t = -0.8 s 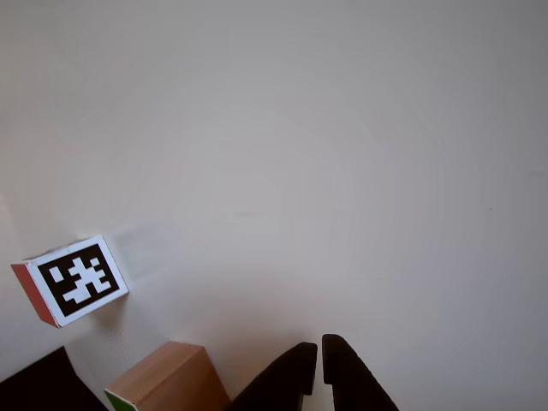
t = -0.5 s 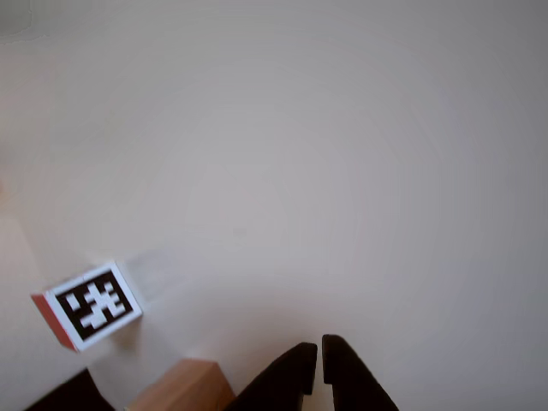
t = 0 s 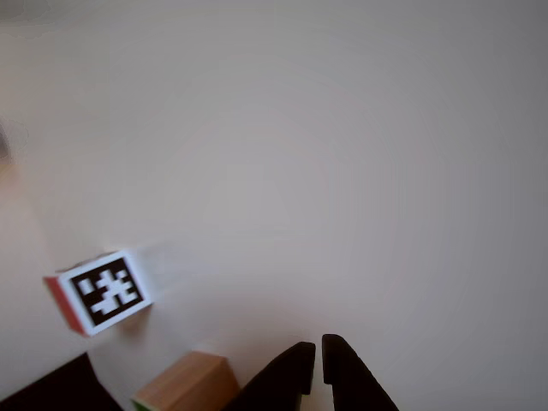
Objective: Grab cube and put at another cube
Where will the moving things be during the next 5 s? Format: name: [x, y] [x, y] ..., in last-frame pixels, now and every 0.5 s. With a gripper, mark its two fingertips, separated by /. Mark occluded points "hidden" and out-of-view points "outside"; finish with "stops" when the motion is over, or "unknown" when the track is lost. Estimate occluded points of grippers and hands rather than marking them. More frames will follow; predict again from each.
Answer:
wooden block with green top: [190, 395] [307, 289] [243, 279] [195, 284] [206, 334] [221, 328] [231, 334] stops
black two-finger gripper: [308, 343]/[330, 336] [179, 331]/[331, 332] [93, 349]/[332, 332] [24, 364]/[332, 331] [36, 360]/[333, 331] [97, 345]/[334, 331] [128, 338]/[333, 331] stops

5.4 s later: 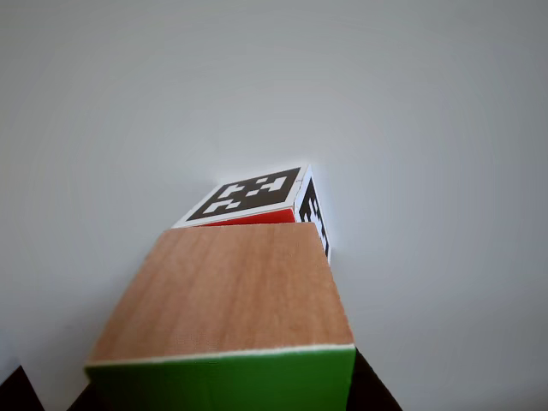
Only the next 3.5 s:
wooden block with green top: [230, 334] [209, 303] [200, 275] [240, 261] [232, 254] [33, 275] [3, 274] [2, 273]
black two-finger gripper: [125, 338]/[332, 331] [80, 348]/[332, 331] [66, 354]/[331, 331] [176, 342]/[330, 331] [272, 334]/[330, 332] [312, 345]/[330, 336] stops

